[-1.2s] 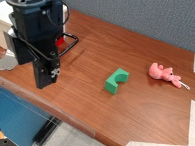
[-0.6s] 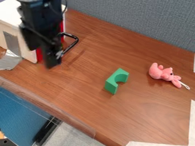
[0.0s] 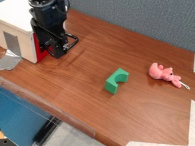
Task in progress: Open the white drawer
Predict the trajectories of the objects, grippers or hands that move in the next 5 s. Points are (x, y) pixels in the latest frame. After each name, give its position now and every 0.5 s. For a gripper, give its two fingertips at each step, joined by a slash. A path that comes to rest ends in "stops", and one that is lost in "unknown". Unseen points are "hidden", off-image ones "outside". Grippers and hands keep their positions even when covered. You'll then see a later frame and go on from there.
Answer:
wooden drawer with red front and black handle: (33, 32) (33, 32) (33, 32) (33, 32) (33, 32) (35, 33) (41, 36) (48, 39) (53, 42) (57, 44) (63, 45)
black robot gripper: (44, 46)/(59, 57) (54, 46)/(68, 61) (59, 46)/(73, 59) (62, 48)/(74, 58) (64, 51)/(71, 57) (68, 53)/(73, 56) (76, 54)/(81, 57) (85, 58)/(90, 60) (90, 61)/(95, 64) (94, 62)/(100, 65) (100, 61)/(106, 63)

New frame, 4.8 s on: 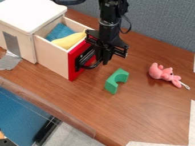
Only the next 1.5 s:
wooden drawer with red front and black handle: (62, 45) (65, 45) stops
black robot gripper: (99, 62)/(105, 64) (102, 60)/(108, 62) (103, 61)/(108, 63) (97, 49)/(114, 55)

